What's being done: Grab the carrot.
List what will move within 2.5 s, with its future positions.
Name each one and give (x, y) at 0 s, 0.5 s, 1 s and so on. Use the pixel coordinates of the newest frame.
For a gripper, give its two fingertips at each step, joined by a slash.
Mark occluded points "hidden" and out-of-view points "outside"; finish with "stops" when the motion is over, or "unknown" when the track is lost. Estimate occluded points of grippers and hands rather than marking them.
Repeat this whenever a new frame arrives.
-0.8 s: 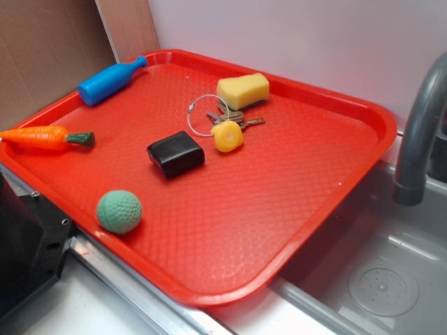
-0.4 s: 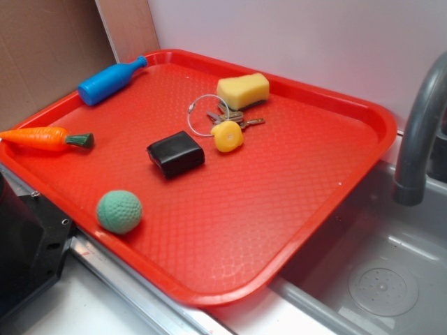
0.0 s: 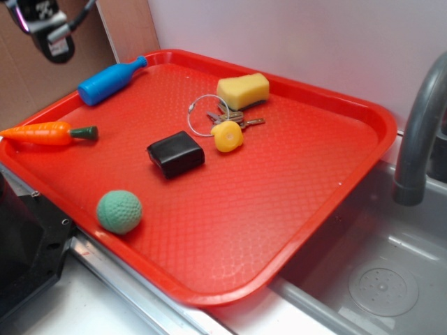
orange toy carrot: (48, 133) (47, 138) (45, 142) (41, 129) (21, 60) (36, 29)
black robot gripper: (61, 60)/(50, 31) (59, 113)/(54, 81) (57, 165)/(59, 131) (66, 152)/(62, 124) (53, 80)/(45, 52) (91, 29)/(70, 13)

